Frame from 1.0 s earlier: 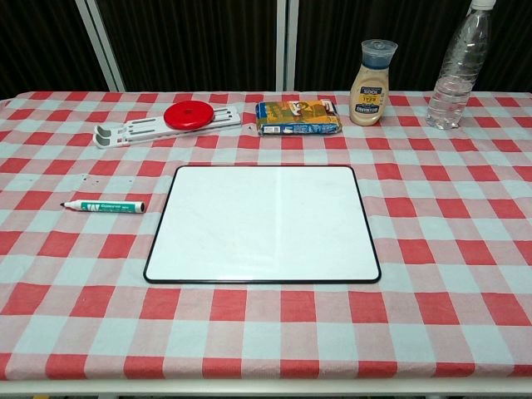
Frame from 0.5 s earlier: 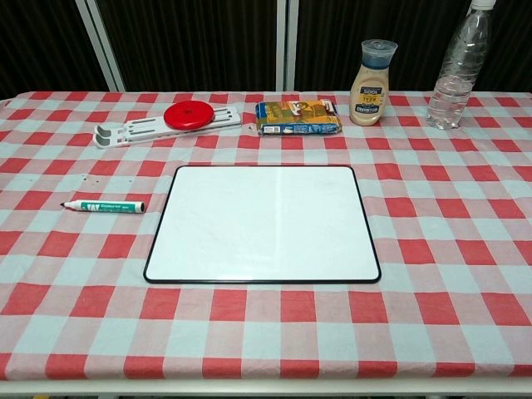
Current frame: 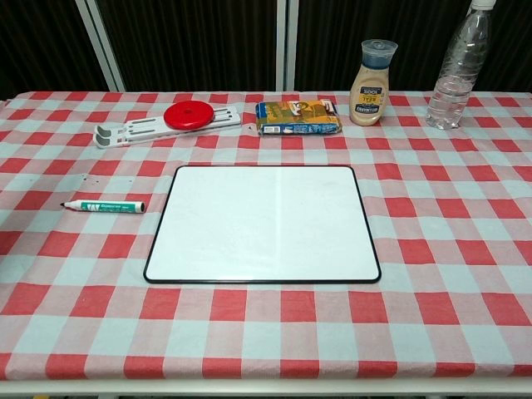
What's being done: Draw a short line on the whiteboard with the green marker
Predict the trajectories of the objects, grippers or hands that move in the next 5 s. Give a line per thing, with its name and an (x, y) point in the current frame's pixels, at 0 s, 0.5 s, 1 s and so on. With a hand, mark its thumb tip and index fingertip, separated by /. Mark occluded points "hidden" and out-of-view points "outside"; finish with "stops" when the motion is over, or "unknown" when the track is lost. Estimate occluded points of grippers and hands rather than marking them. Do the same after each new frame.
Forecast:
green marker: (103, 206) (103, 206) (103, 206) (103, 206) (107, 201) (123, 176) (178, 159) (208, 184) (235, 199) (265, 193) (247, 188)
left robot hand: outside (92, 204)/(113, 174) (119, 212)/(131, 190) (120, 214)/(129, 198) (125, 207)/(131, 193) (142, 175)/(145, 160) (192, 152)/(193, 138) (221, 181)/(224, 165) (248, 197)/(252, 181) (280, 192)/(283, 175) (262, 186)/(266, 171)

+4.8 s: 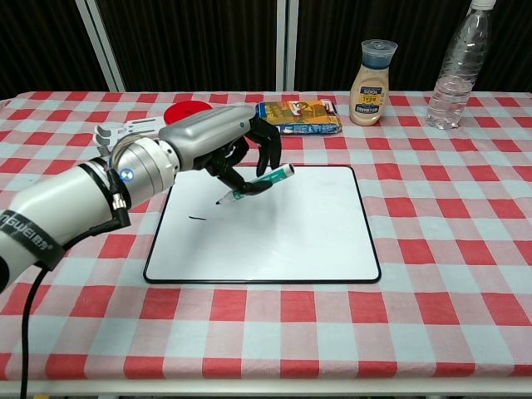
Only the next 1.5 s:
green marker: (256, 185) (235, 191) (181, 180) (112, 182)
left robot hand: (271, 184)/(274, 168) (249, 190)/(253, 174) (196, 182)/(202, 167) (127, 184)/(139, 169)

